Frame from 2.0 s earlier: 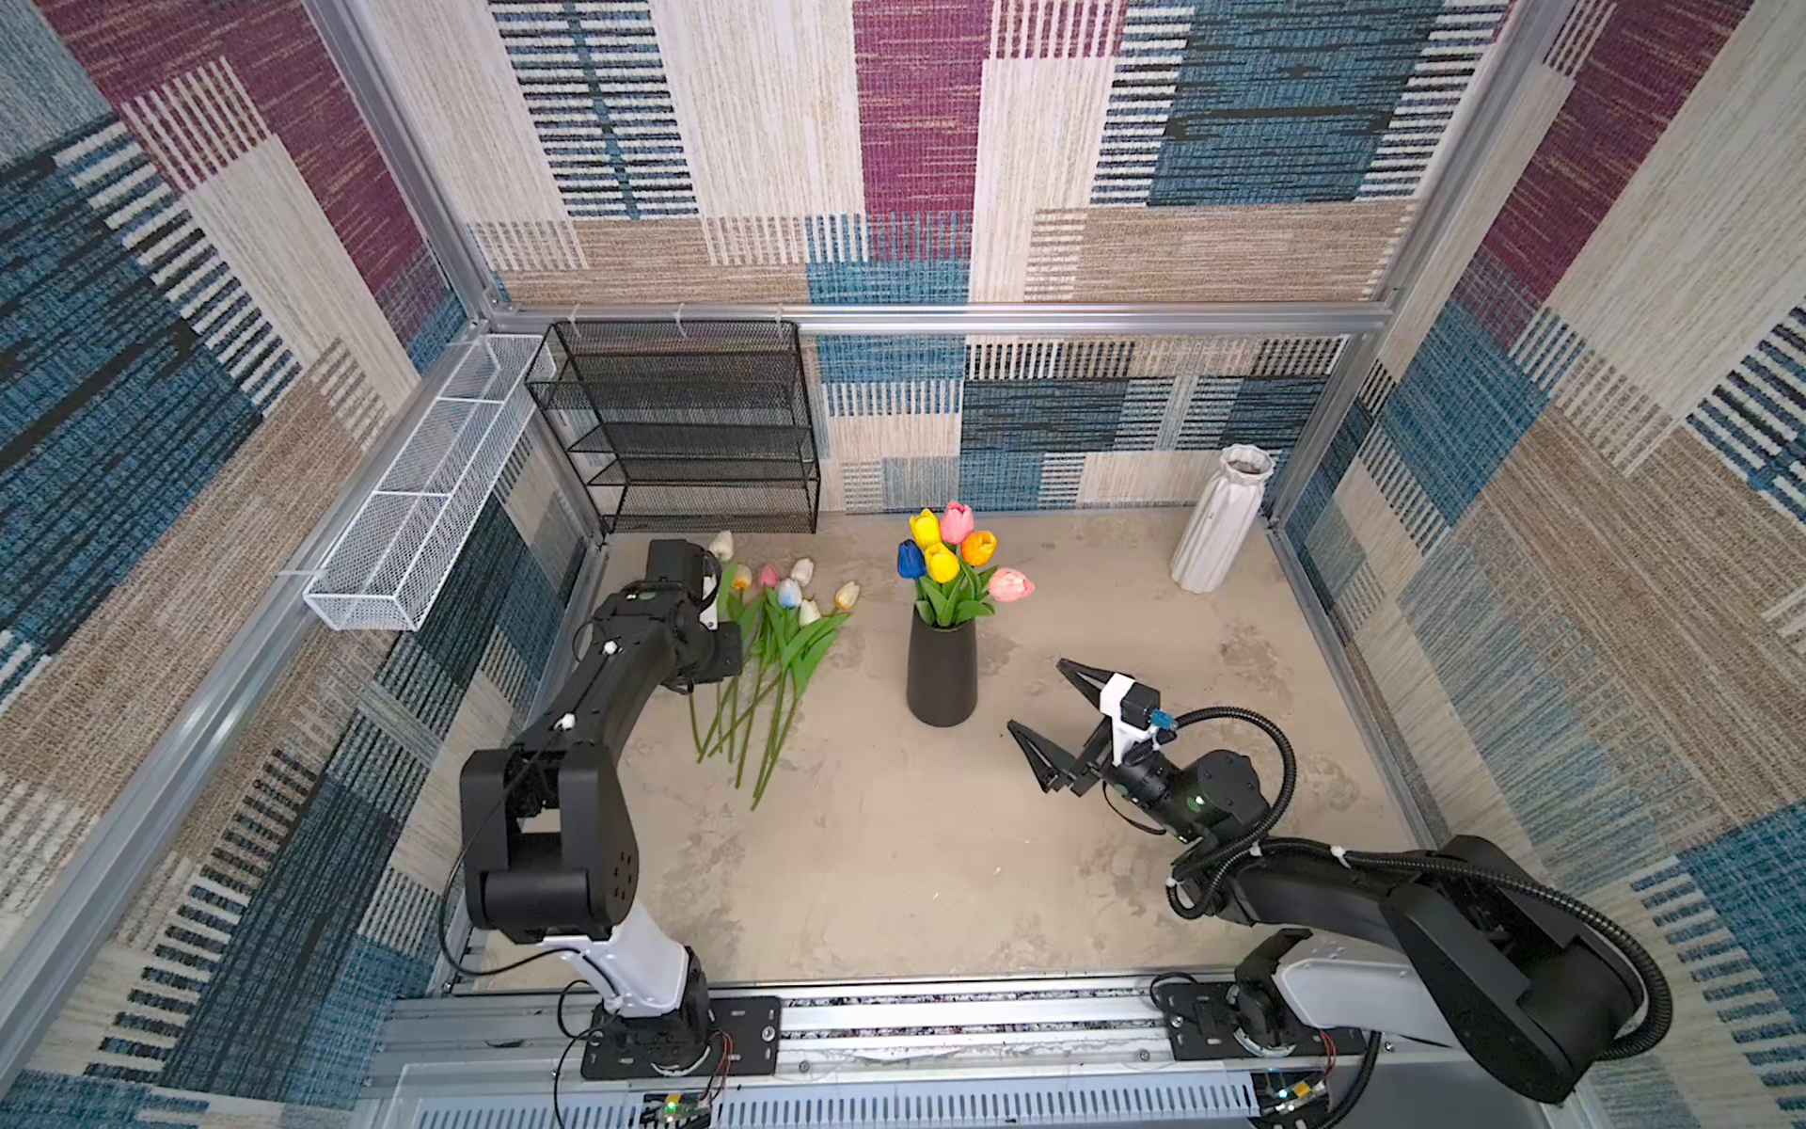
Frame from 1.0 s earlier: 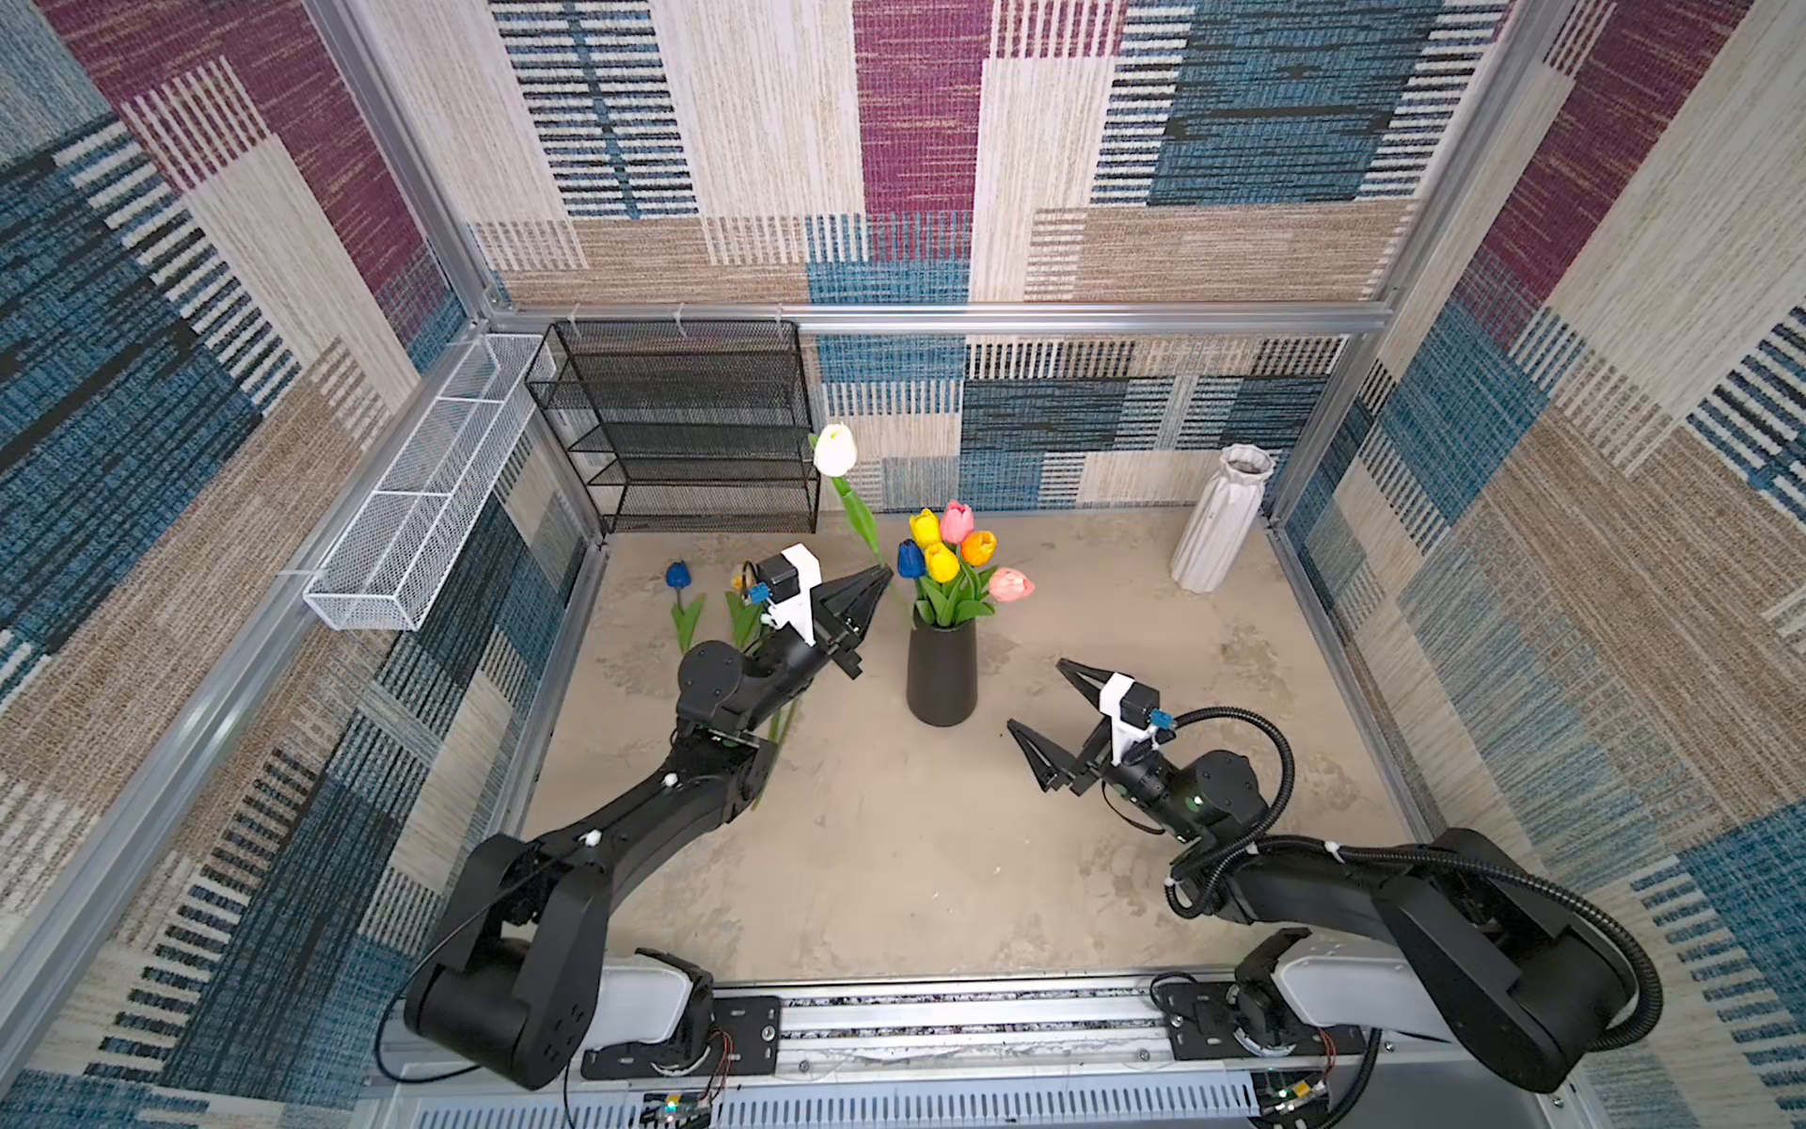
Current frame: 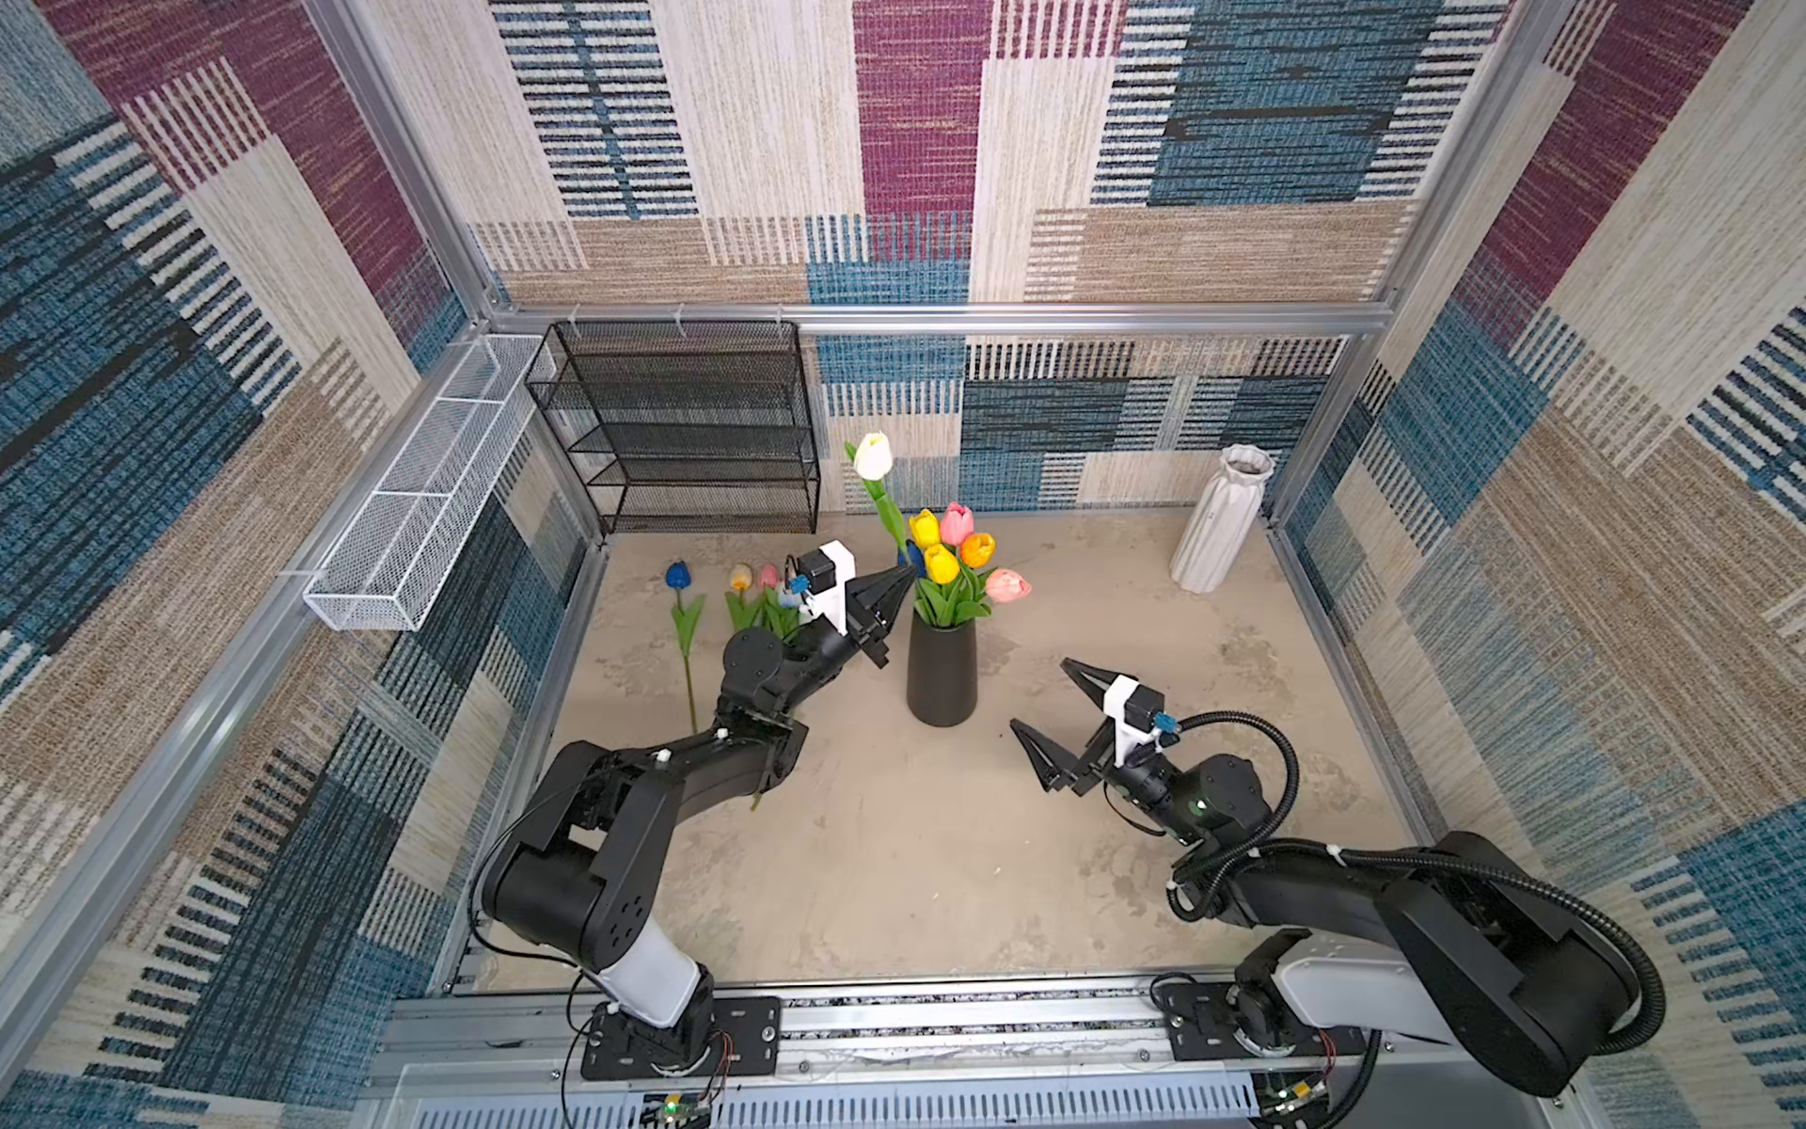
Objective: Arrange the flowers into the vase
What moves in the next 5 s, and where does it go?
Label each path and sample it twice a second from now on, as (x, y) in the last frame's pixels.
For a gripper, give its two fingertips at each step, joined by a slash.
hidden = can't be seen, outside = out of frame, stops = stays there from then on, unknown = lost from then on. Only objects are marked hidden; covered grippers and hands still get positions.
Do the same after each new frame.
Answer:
white tulip: (903, 539) (920, 550) (908, 567) (899, 587) (910, 587) (915, 588) (920, 604) stops
blue tulip: (686, 644) (686, 644) (686, 644) (686, 644) (686, 644) (686, 644) (686, 644) (686, 644) (686, 644) (685, 633) (683, 601)
robot's left gripper: (914, 567)/(915, 568) (926, 583)/(927, 584) (917, 588)/(930, 599) (915, 582)/(925, 590) (925, 599)/(931, 606) (901, 586)/(942, 626) (802, 615)/(859, 646) (674, 666)/(714, 656) (668, 683)/(698, 677) (681, 684)/(682, 684) (687, 647)/(688, 646)

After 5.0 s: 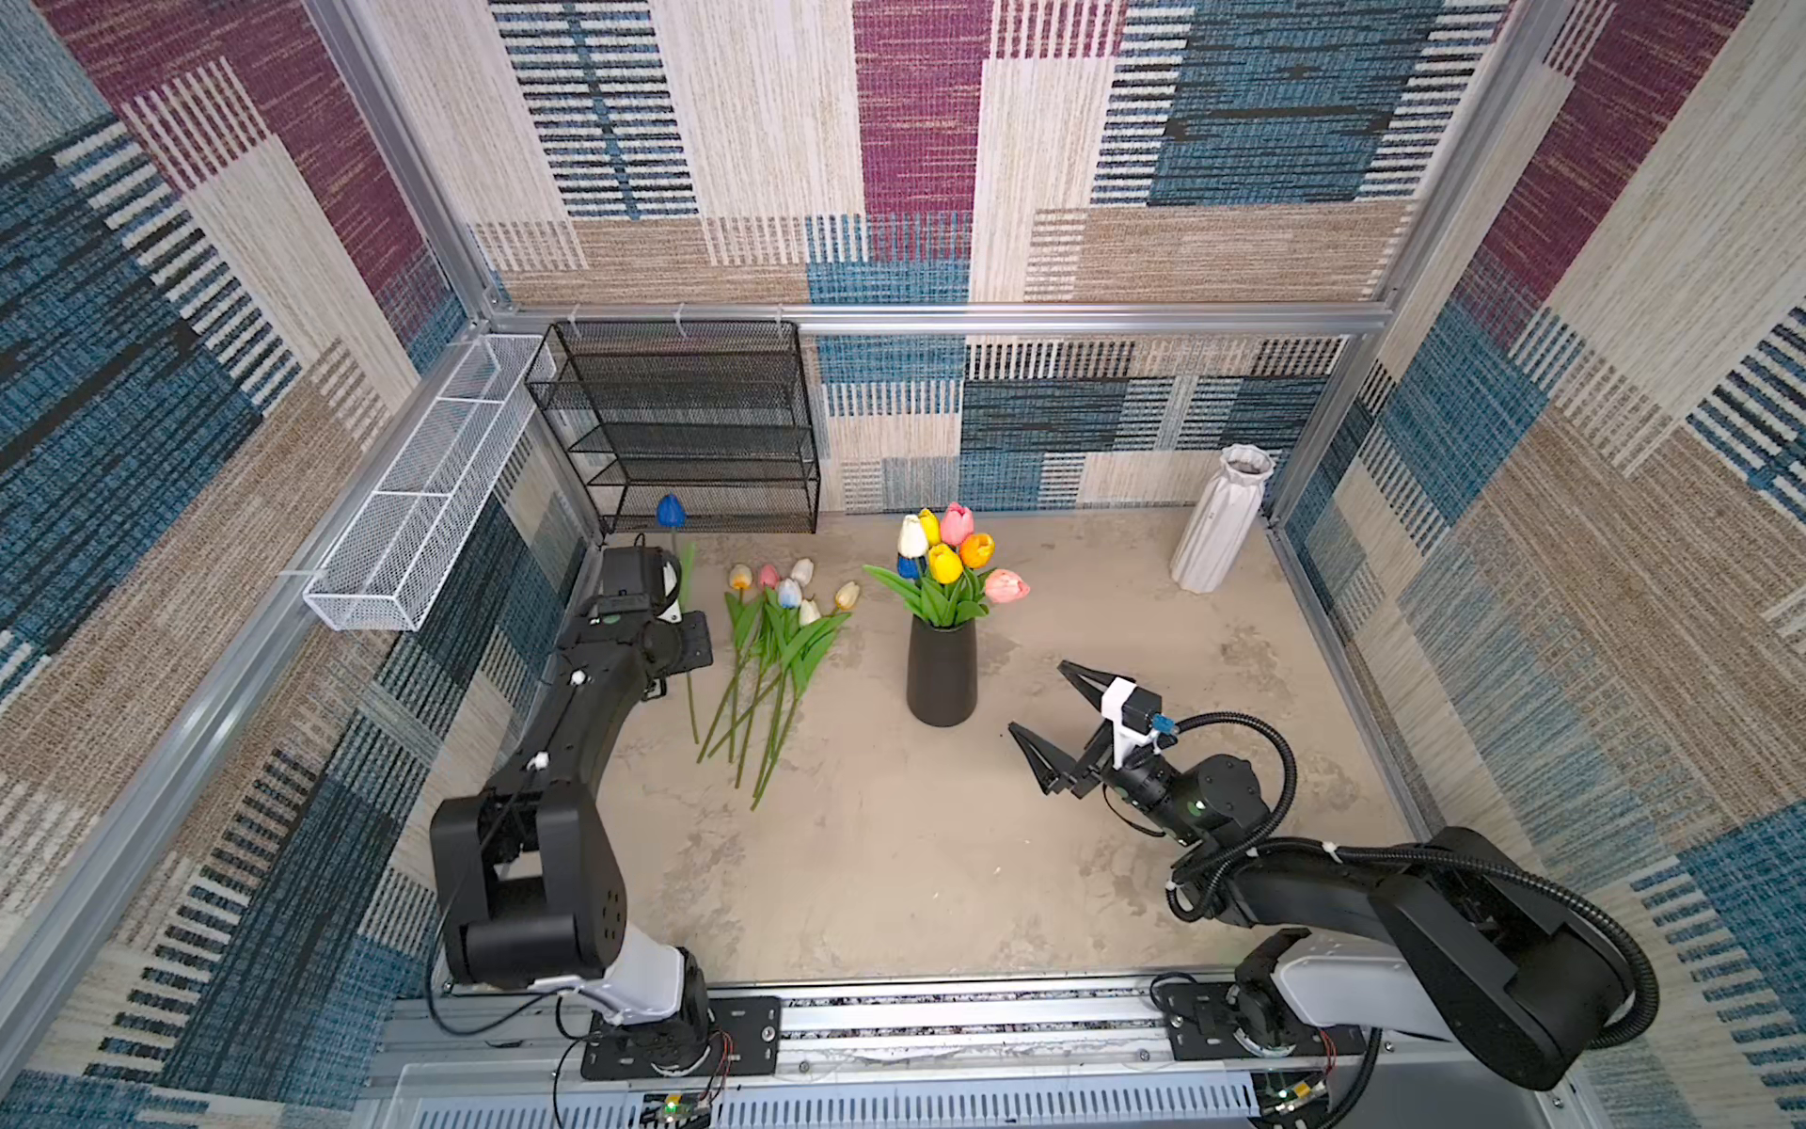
blue tulip: (683, 601) (808, 577) (885, 553) (930, 528) (953, 527) (952, 547) (951, 577) (951, 624) stops
robot's left gripper: (687, 647)/(688, 646) (795, 606)/(797, 606) (933, 597)/(934, 598) (949, 552)/(950, 553) (947, 563)/(948, 564) (948, 593)/(949, 594) (928, 598)/(953, 624) (898, 576)/(933, 602) (727, 592)/(774, 596) (750, 681)/(772, 680) (758, 696)/(766, 696)

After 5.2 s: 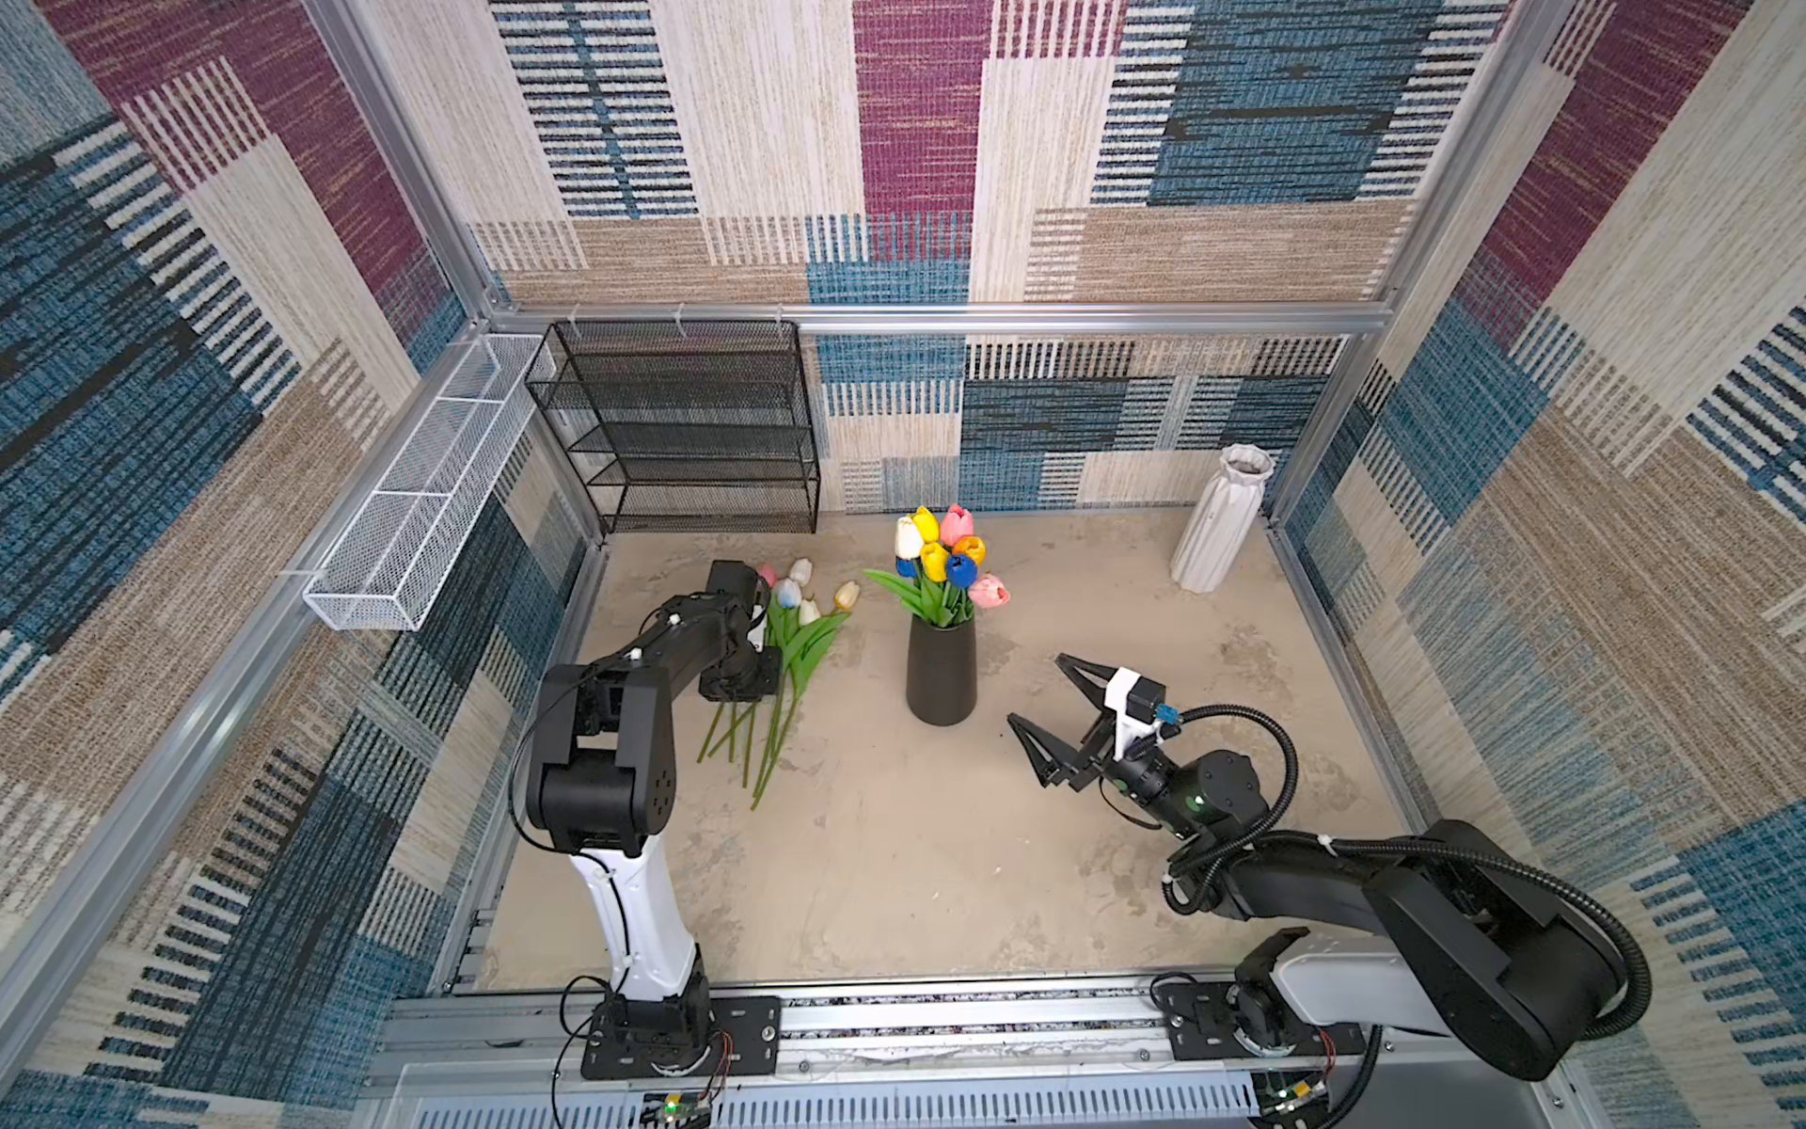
cream tulip: (770, 655) (752, 624) (773, 578) (840, 562) (884, 545) (908, 516) (915, 505) (926, 508) (931, 521) (931, 535) (917, 560)
robot's left gripper: (759, 694)/(761, 694) (747, 659)/(749, 659) (786, 635)/(788, 635) (847, 629)/(849, 630) (896, 589)/(898, 591) (917, 556)/(918, 558) (920, 541)/(922, 543) (927, 538)/(929, 540) (927, 544)/(928, 545) (934, 573)/(935, 575) (922, 569)/(940, 586)
robot's right gripper: (1011, 716)/(1058, 660) (1011, 718)/(1057, 661) (1007, 697)/(1054, 643) (958, 651)/(997, 599) (935, 595)/(969, 560) stops

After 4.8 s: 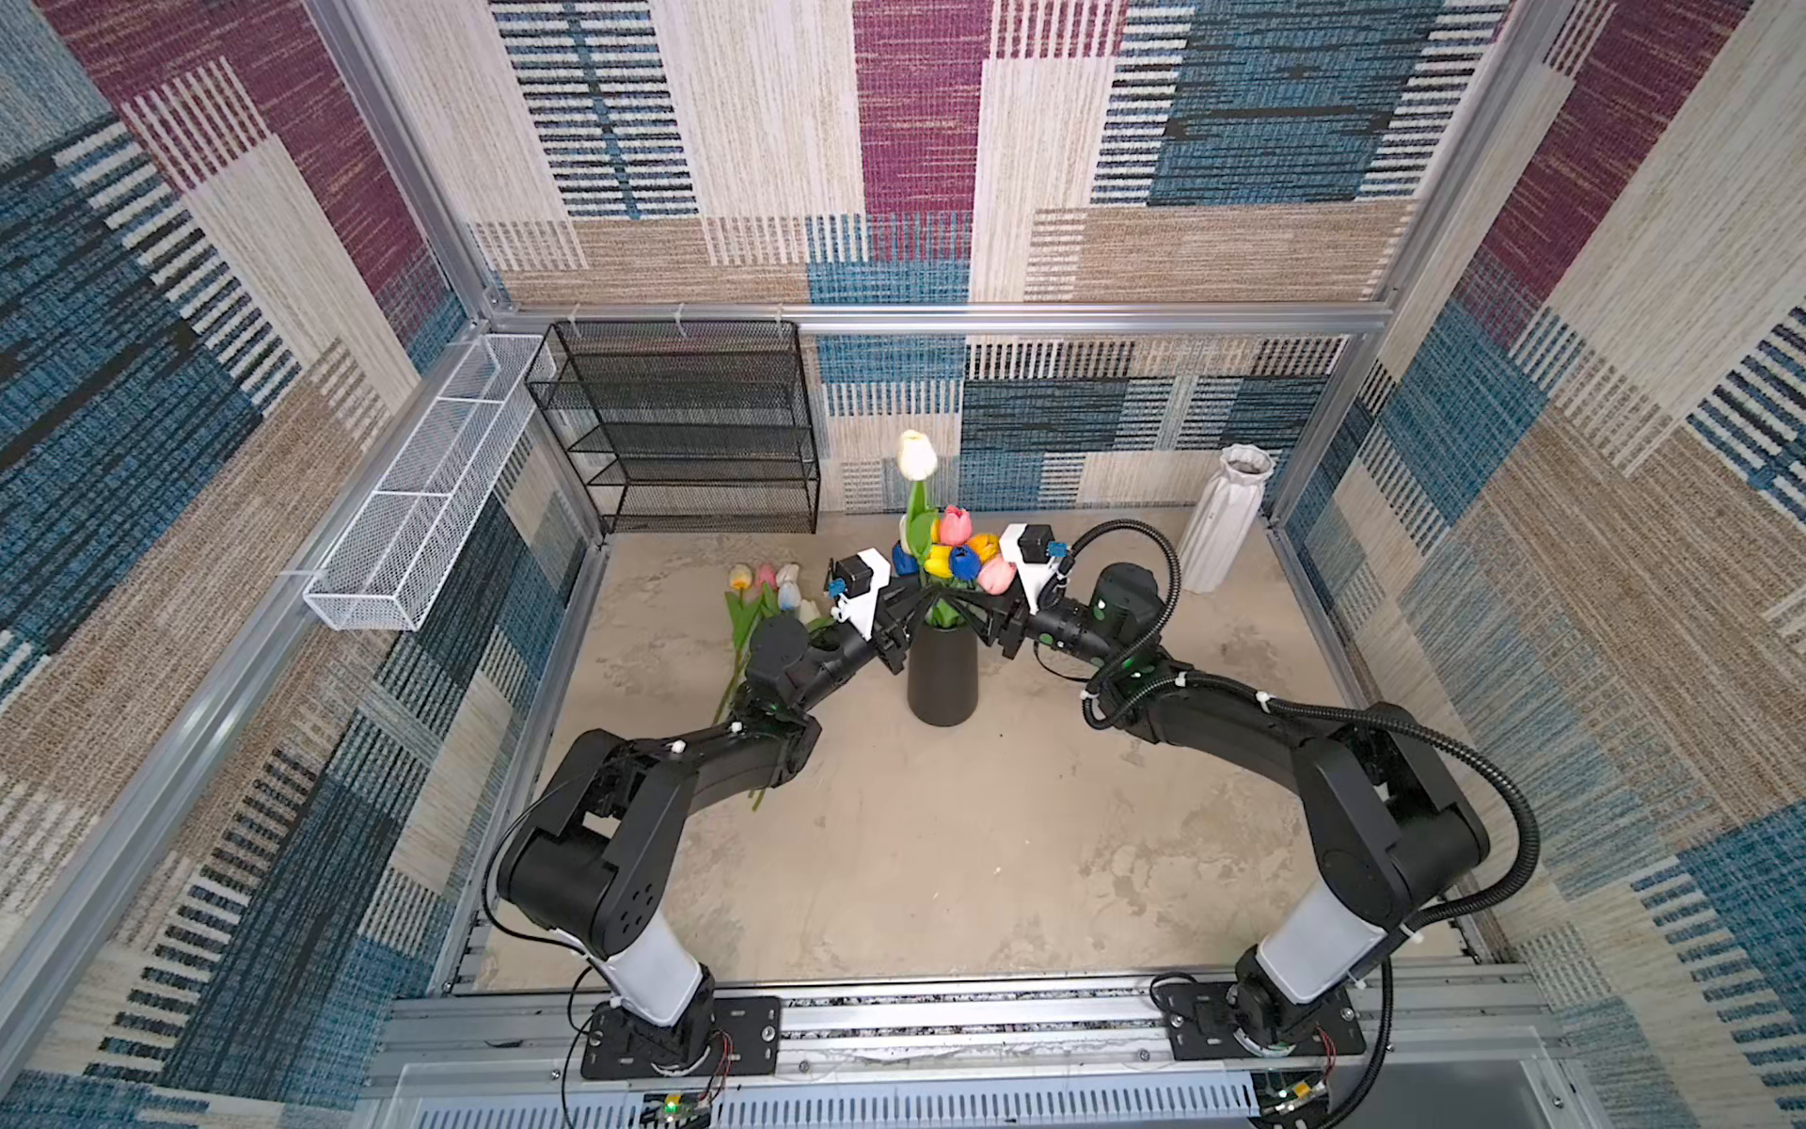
cream tulip: (926, 542) (903, 587) (909, 587) (920, 559) (928, 570) (942, 581) (945, 588) (947, 579) (950, 592) (951, 609) (949, 620)
robot's left gripper: (929, 576)/(941, 588) (918, 569)/(928, 579) (920, 574)/(922, 577) (940, 549)/(942, 552) (946, 565)/(949, 567) (959, 582)/(961, 585) (933, 577)/(957, 603) (950, 567)/(955, 573) (954, 589)/(956, 591) (951, 616)/(953, 618) (925, 605)/(956, 637)

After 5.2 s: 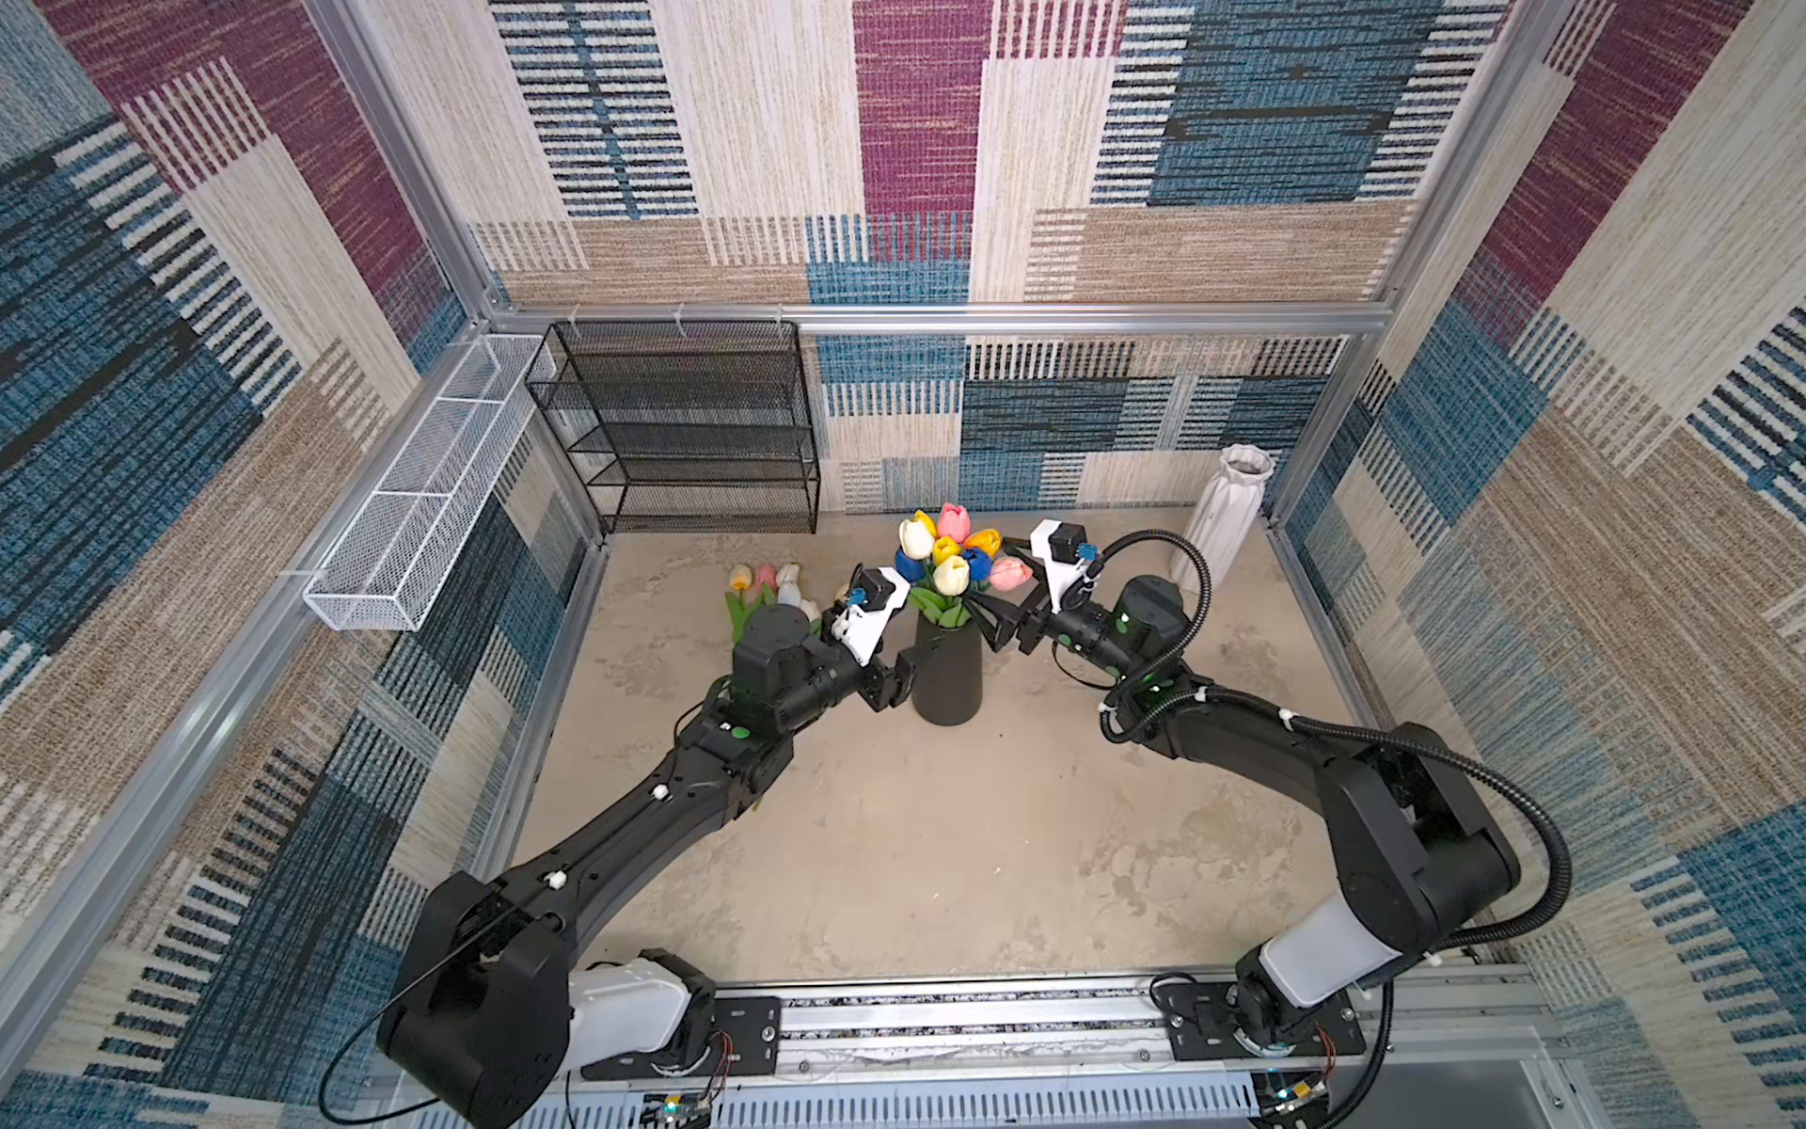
white tulip: (928, 604) (928, 604) (926, 596) (932, 594) (940, 595) (923, 532) (906, 478) (897, 470) stops
blue tulip: (959, 621) (959, 621) (959, 602) (962, 604) (965, 615) (946, 550) (927, 493) (920, 484) stops
cream tulip: (948, 624) (948, 627) (952, 608) (954, 611) (954, 623) (939, 558) (923, 500) (917, 487) stops
black vase with tulips: (948, 663) (948, 663) (950, 653) (951, 654) (951, 660) (934, 590) (916, 534) (908, 525) stops
robot's left gripper: (906, 605)/(943, 642) (890, 627)/(944, 667) (920, 595)/(970, 634) (940, 597)/(987, 639) (951, 595)/(990, 631) (936, 541)/(976, 574) (909, 462)/(950, 488) (908, 465)/(948, 489) (880, 463)/(928, 491) (857, 494)/(910, 530) (919, 629)/(972, 687)
robot's right gripper: (960, 588)/(1004, 543) (984, 621)/(1030, 570) (1015, 657)/(1064, 607) (1011, 668)/(1059, 620) (1015, 678)/(1062, 629) (1023, 678)/(1073, 630) (1030, 671)/(1083, 622) (1031, 667)/(1084, 618) (1032, 660)/(1087, 612) (1072, 542)/(1133, 516) (1228, 477)/(1298, 482)

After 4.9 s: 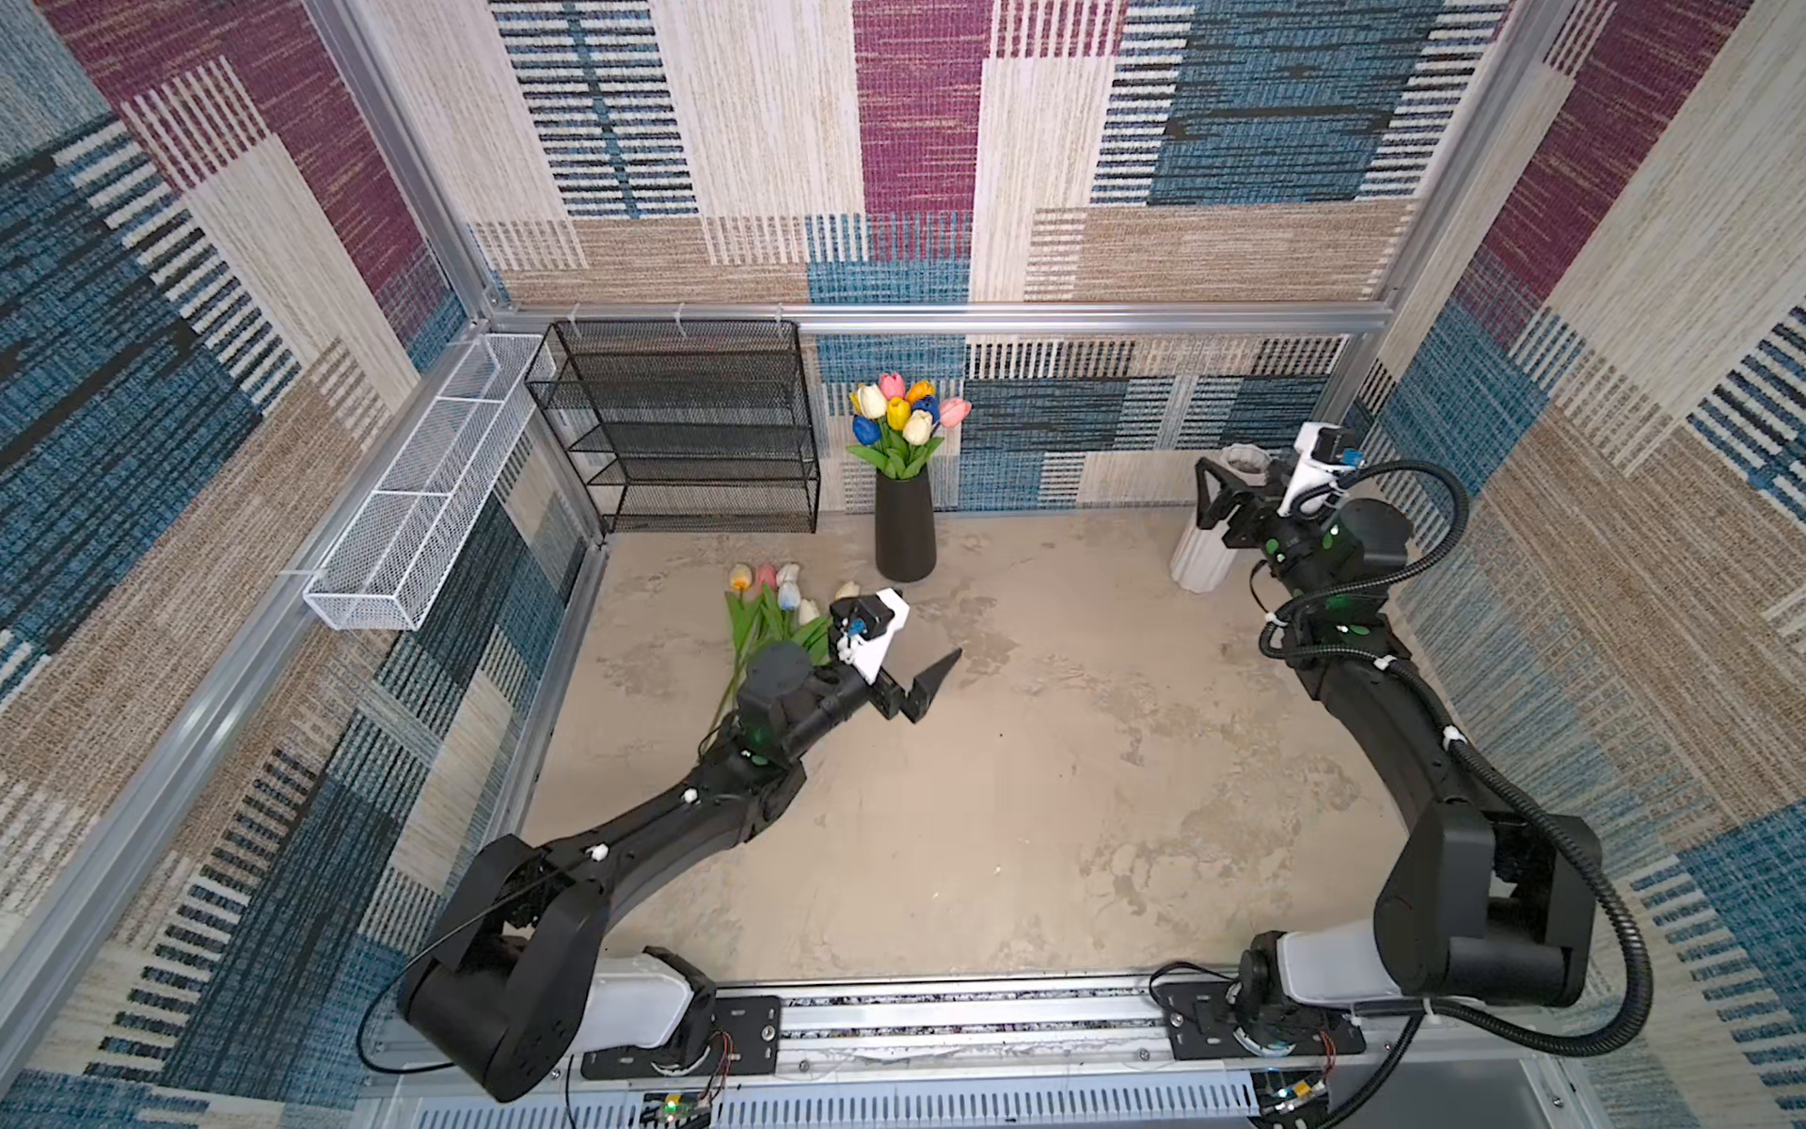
white ribbed vase: (1219, 519) (1219, 519) (1219, 519) (1216, 519) (1210, 527) (1105, 570) (1014, 638) (974, 714) stops
robot's left gripper: (902, 597)/(957, 652) (933, 657)/(982, 712) (950, 633)/(998, 688) (952, 632)/(999, 686) (935, 633)/(986, 683) (843, 608)/(906, 637) (783, 638)/(848, 652) (799, 678)/(847, 692) (799, 698)/(832, 706) (792, 714)/(814, 719) (802, 706)/(802, 706)
robot's right gripper: (1205, 463)/(1273, 466) (1217, 531)/(1283, 521) (1209, 503)/(1269, 484) (1198, 502)/(1249, 478) (1196, 503)/(1239, 479) (1097, 550)/(1134, 515) (970, 668)/(992, 614) (956, 719)/(975, 663) (954, 721)/(973, 663) (964, 721)/(988, 652) (994, 713)/(1029, 638)

